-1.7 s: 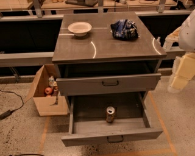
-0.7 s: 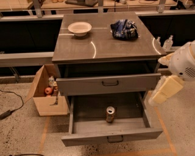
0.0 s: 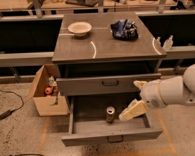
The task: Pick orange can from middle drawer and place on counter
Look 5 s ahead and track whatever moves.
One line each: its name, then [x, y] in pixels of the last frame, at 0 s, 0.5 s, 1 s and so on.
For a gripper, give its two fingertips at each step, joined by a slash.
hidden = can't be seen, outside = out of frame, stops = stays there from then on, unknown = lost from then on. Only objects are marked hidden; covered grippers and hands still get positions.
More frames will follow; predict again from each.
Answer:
robot gripper: [121, 118]/[134, 83] [125, 118]/[138, 84] [135, 121]/[144, 87] [143, 125]/[147, 91] [141, 127]/[144, 94] [139, 127]/[142, 97] [135, 125]/[139, 95] [129, 122]/[134, 93] [124, 120]/[127, 92] [120, 120]/[121, 94] [116, 121]/[117, 95]

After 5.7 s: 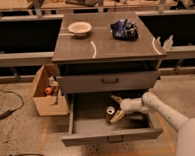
orange can: [110, 115] [110, 115] [112, 114] [113, 113] [119, 110] [128, 106] [140, 100] [152, 89] [157, 85] [157, 73] [158, 50]
robot gripper: [112, 122]/[112, 96] [109, 122]/[109, 100] [109, 121]/[109, 103] [110, 118]/[111, 105] [115, 114]/[117, 103] [123, 110]/[125, 99] [134, 103]/[137, 91] [146, 93]/[148, 80] [150, 88]/[152, 76] [150, 77]/[152, 64] [151, 55]/[154, 40]

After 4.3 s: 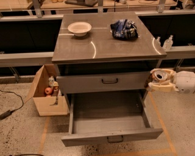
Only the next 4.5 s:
orange can: [156, 80] [158, 58] [154, 42] [147, 33] [136, 29] [133, 31] [131, 33] [129, 35] [129, 37] [129, 38]
robot gripper: [149, 84]/[151, 72] [151, 62]/[153, 48] [147, 47]/[149, 32] [140, 38]/[142, 23] [130, 33]/[134, 19] [127, 34]/[130, 21] [124, 35]/[128, 23] [123, 37]/[127, 25] [123, 41]/[128, 24] [123, 45]/[129, 23]

